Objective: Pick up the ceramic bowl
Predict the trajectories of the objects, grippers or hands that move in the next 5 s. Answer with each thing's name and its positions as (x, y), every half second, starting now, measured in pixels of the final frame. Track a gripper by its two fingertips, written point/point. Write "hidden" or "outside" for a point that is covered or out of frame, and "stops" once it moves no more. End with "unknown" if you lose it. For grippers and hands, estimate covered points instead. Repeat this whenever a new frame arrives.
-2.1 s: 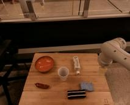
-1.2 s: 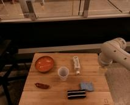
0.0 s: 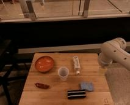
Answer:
robot's right gripper: (100, 75)/(97, 61) (93, 72)/(88, 58) (89, 70)/(84, 57) (85, 69)/(79, 55) (81, 67)/(74, 54) (77, 64)/(69, 52) (73, 62)/(64, 51) (69, 61)/(59, 51) (67, 60)/(57, 51) (65, 60)/(53, 51) (62, 60)/(51, 52)

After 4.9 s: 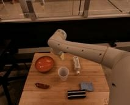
robot's right gripper: (62, 60)/(51, 52) (61, 60)/(49, 53) (59, 61)/(47, 55) (58, 62)/(46, 56) (58, 62)/(46, 57) (57, 63)/(46, 58) (57, 64)/(46, 59) (57, 65)/(46, 60) stops

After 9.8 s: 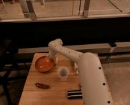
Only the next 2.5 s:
robot's right gripper: (56, 63)/(45, 59) (56, 63)/(45, 59) (56, 63)/(45, 59) (56, 63)/(45, 59) (55, 63)/(46, 59) (53, 62)/(47, 60)

